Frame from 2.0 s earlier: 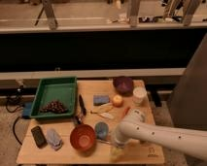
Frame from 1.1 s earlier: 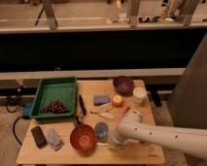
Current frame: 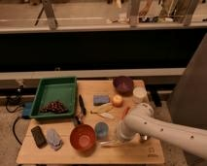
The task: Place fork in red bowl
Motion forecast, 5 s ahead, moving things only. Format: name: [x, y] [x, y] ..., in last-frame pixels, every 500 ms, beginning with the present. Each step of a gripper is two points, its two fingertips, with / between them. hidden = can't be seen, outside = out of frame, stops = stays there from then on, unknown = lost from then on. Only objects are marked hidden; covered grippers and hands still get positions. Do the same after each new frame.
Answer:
metal fork: [116, 140] [113, 136] [110, 135] [105, 135] [101, 134] [98, 133] [96, 132] [94, 131] [92, 131] [91, 130] [90, 129]
robot's right gripper: [113, 141]/[113, 139] [111, 137]/[111, 135] [108, 135]/[108, 134] [103, 136]/[102, 135] [98, 135]/[97, 133] [96, 134]/[95, 132] [94, 133]/[94, 132] [92, 132]/[92, 131] [90, 131]/[90, 130] [89, 131]/[88, 129] [88, 130]/[87, 129]

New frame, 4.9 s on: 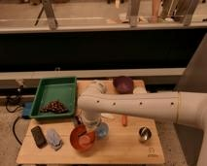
robot's right gripper: [88, 130]/[87, 129] [87, 132]/[86, 127] [87, 132]/[85, 126] [87, 133]/[84, 125] [87, 133]/[83, 124] [85, 132]/[83, 126] [86, 134]/[81, 123] [83, 131]/[81, 126] [83, 131]/[80, 126] [82, 132]/[79, 126] [85, 138]/[76, 121]

